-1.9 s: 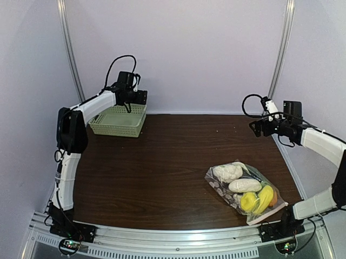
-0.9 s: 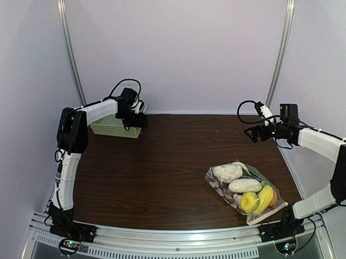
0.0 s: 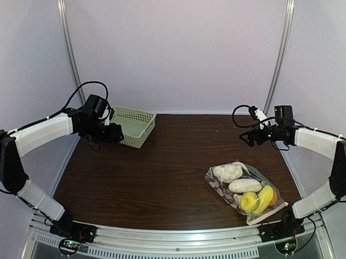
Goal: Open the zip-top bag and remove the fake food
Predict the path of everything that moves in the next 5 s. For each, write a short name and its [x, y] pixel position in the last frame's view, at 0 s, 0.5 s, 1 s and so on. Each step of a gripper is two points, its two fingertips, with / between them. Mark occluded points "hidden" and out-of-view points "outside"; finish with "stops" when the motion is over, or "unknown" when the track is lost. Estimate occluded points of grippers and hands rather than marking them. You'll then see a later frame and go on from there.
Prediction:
light green plastic basket: [128, 126] [128, 126] [130, 128] [132, 134] [131, 145] [125, 151] [122, 153] stops
clear zip-top bag of fake food: [247, 190] [247, 190] [247, 190] [247, 190] [247, 190] [247, 190] [247, 190] [237, 183] [216, 164] [208, 156] [208, 156]
left gripper: [121, 133]/[124, 138] [130, 132]/[133, 135] [127, 136]/[130, 139] [120, 144]/[122, 146] [108, 157]/[109, 159] [100, 155]/[102, 158] [99, 129]/[103, 134] [119, 112]/[124, 115] [116, 104]/[121, 105] [118, 105]/[123, 107] [123, 102]/[127, 104]
right gripper: [240, 136]/[243, 139] [240, 136]/[243, 139] [238, 138]/[241, 141] [236, 139]/[240, 143] [234, 141]/[237, 144] [235, 142]/[238, 145] [240, 151]/[244, 154] [231, 163]/[234, 164] [213, 152]/[216, 154] [221, 165]/[226, 162] [221, 175]/[225, 174]

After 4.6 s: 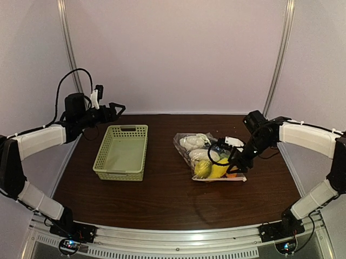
clear zip-top bag of fake food: [208, 156] [208, 156] [207, 152] [205, 144] [201, 145] [195, 153] [194, 159] [195, 163] [194, 162] [193, 161] [194, 158]
left gripper: [122, 106]/[125, 108] [124, 101]/[128, 103] [132, 103]/[137, 108] [145, 110]/[150, 120] [161, 116]/[167, 128] [180, 122]/[186, 132] [188, 125]/[192, 132] [190, 127]/[191, 129] [189, 126]/[190, 129] [185, 124]/[186, 127] [185, 117]/[188, 127]
right gripper: [227, 172]/[232, 168] [218, 176]/[222, 177] [213, 163]/[216, 165] [210, 138]/[213, 140] [207, 127]/[209, 128] [203, 125]/[205, 126] [215, 124]/[216, 130] [235, 125]/[233, 137] [237, 141]/[236, 147] [236, 145]/[236, 147] [233, 131]/[233, 134]

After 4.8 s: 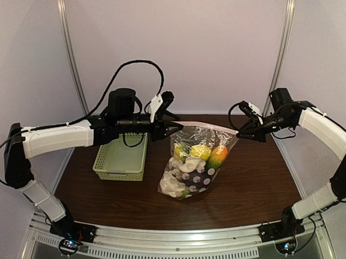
clear zip-top bag of fake food: [196, 159] [191, 156] [189, 155] [188, 155] [187, 155] [200, 154] [211, 152] [196, 146] [193, 139] [198, 141] [200, 146]
left gripper: [180, 118]/[183, 127] [195, 114]/[198, 126] [199, 122]/[200, 126] [198, 123]/[199, 125] [197, 124]/[198, 126] [194, 116]/[196, 123] [190, 112]/[194, 124] [189, 108]/[197, 120] [193, 98]/[202, 110] [198, 100]/[206, 113] [201, 102]/[205, 115]
right gripper: [237, 134]/[237, 137] [225, 125]/[225, 128] [220, 122]/[220, 124] [220, 117]/[219, 125] [216, 120]/[216, 124] [217, 121]/[218, 124] [214, 122]/[214, 125] [204, 109]/[205, 111] [204, 105]/[204, 108] [207, 114]/[207, 116] [209, 118]/[210, 120]

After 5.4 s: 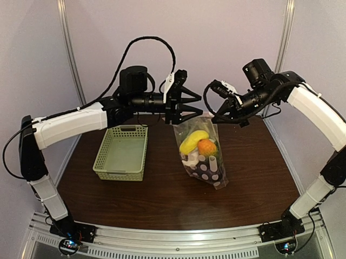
clear zip-top bag of fake food: [201, 148] [201, 156] [201, 156] [200, 155] [200, 155] [199, 154] [199, 153] [201, 151] [206, 147] [210, 145] [213, 144]
left gripper: [201, 98]/[203, 112] [210, 110]/[210, 121] [212, 115]/[212, 121] [211, 118]/[211, 121] [210, 117]/[210, 120] [209, 116]/[209, 119] [207, 118]/[207, 121] [198, 123]/[198, 126] [189, 128]/[189, 130] [185, 129]/[186, 132] [183, 131]/[184, 133]
right gripper: [212, 119]/[212, 122] [211, 121]/[211, 123] [211, 123]/[211, 125] [211, 123]/[211, 125] [211, 122]/[211, 124] [210, 121]/[211, 123] [212, 119]/[213, 121] [219, 114]/[219, 116] [226, 108]/[226, 110] [231, 106]/[231, 109] [234, 107]/[234, 110]

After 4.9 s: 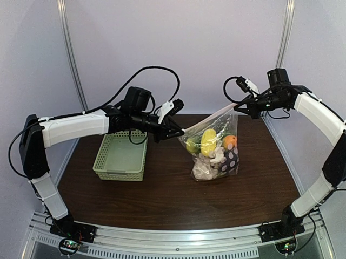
clear zip-top bag of fake food: [212, 144] [213, 144] [213, 143] [214, 142] [214, 142] [214, 142] [214, 141] [213, 141] [210, 143] [208, 138] [209, 134]
left gripper: [184, 131]/[184, 133] [182, 130]/[183, 133] [178, 125]/[181, 133] [169, 122]/[176, 133] [162, 129]/[167, 132] [176, 135]/[181, 141] [190, 125]/[191, 127] [191, 126]/[191, 128] [189, 123]/[190, 125] [184, 119]/[188, 122] [168, 115]/[175, 117]
right gripper: [234, 107]/[234, 110] [235, 107]/[235, 110] [236, 108]/[236, 110] [237, 108]/[237, 110] [237, 107]/[237, 110] [237, 108]/[237, 110] [235, 107]/[235, 111] [226, 98]/[224, 108] [210, 101]/[209, 109] [207, 101]/[207, 106] [206, 103]/[207, 105]

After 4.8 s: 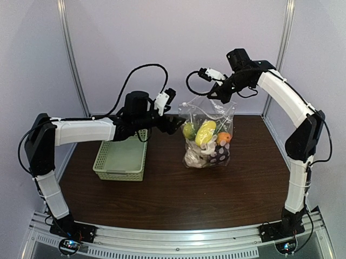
clear zip-top bag of fake food: [207, 133] [212, 136] [216, 137] [216, 137] [215, 138] [213, 138] [211, 141] [211, 140] [212, 140] [213, 142] [215, 143]
left gripper: [180, 117]/[186, 120] [154, 113]/[161, 113] [146, 114]/[152, 113] [182, 129]/[186, 130] [197, 136]/[200, 138] [194, 146]/[197, 148] [186, 150]/[188, 153] [193, 141]/[197, 146] [200, 133]/[205, 140] [200, 138]/[205, 146] [199, 144]/[204, 153]
right gripper: [208, 96]/[208, 98] [204, 111]/[205, 113] [202, 122]/[203, 124] [202, 120]/[203, 123] [200, 121]/[200, 123] [200, 121]/[200, 123] [197, 122]/[198, 124] [197, 120]/[198, 123] [197, 119]/[198, 121] [195, 123]/[196, 125] [193, 128]/[194, 130]

